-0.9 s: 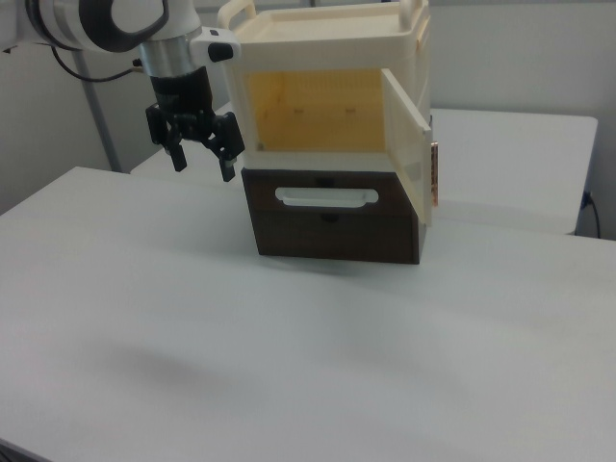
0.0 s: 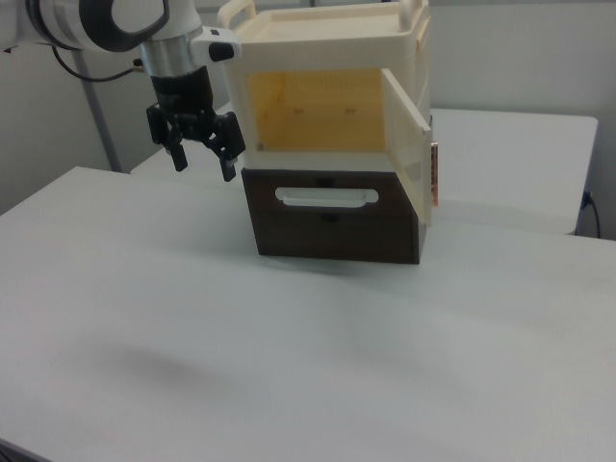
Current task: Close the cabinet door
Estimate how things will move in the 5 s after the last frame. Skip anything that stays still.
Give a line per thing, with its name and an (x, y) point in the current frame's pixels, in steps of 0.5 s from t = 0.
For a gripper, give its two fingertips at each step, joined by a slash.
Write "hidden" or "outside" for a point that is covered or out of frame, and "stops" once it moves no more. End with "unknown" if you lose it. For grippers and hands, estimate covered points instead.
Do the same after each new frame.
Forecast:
cream cabinet door with copper handle: (409, 146) (409, 146) (409, 146) (408, 147) (406, 147) (381, 145) (349, 141) (325, 135) (323, 122) (321, 112) (321, 112)
gripper: (230, 179)/(185, 171) (247, 155)/(228, 151) (319, 80)/(319, 80) (391, 75)/(391, 75) (425, 103)/(425, 102) (423, 109)/(422, 108) (387, 118)/(387, 117) (341, 119)/(341, 119) (320, 107)/(320, 107) (333, 97)/(333, 96) (328, 112)/(327, 111)

